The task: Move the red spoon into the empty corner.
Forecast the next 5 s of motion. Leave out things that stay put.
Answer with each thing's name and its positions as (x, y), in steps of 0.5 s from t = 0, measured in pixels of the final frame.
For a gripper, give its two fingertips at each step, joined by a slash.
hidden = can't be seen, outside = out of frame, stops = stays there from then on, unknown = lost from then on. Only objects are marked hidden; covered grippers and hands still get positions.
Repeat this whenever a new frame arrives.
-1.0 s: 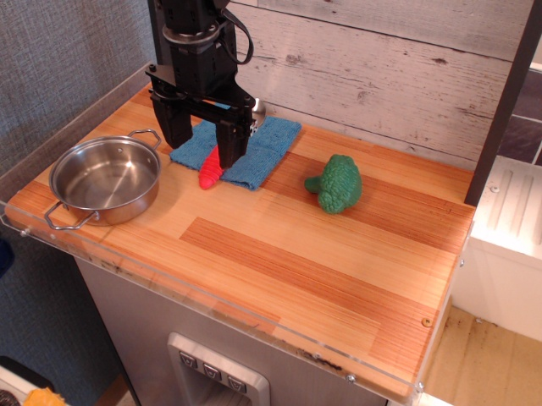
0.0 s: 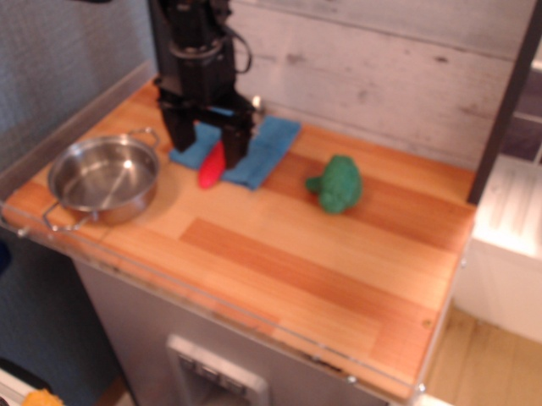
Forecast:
red-handled spoon: (231, 143) (231, 143) (231, 143) (231, 143) (231, 143) (230, 142) (229, 140) (240, 124) (270, 117) (328, 174) (351, 211)
black robot gripper: (183, 150)/(232, 167) (190, 148)/(237, 165) (192, 143)/(238, 159) (191, 146)/(237, 161) (191, 149)/(236, 163) (195, 151)/(231, 164) (202, 153)/(224, 162) (213, 136)/(236, 144) (242, 131)/(268, 140) (292, 189)/(322, 203) (317, 227)/(347, 239)

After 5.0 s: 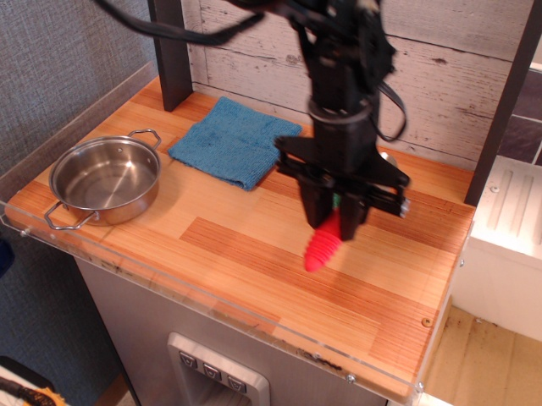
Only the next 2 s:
red-handled spoon: (351, 211) (376, 245) (378, 262) stops
black robot gripper: (317, 227)/(347, 239) (344, 260)/(375, 274) (347, 277)/(379, 292) (326, 263)/(373, 283) (275, 177)/(341, 203)

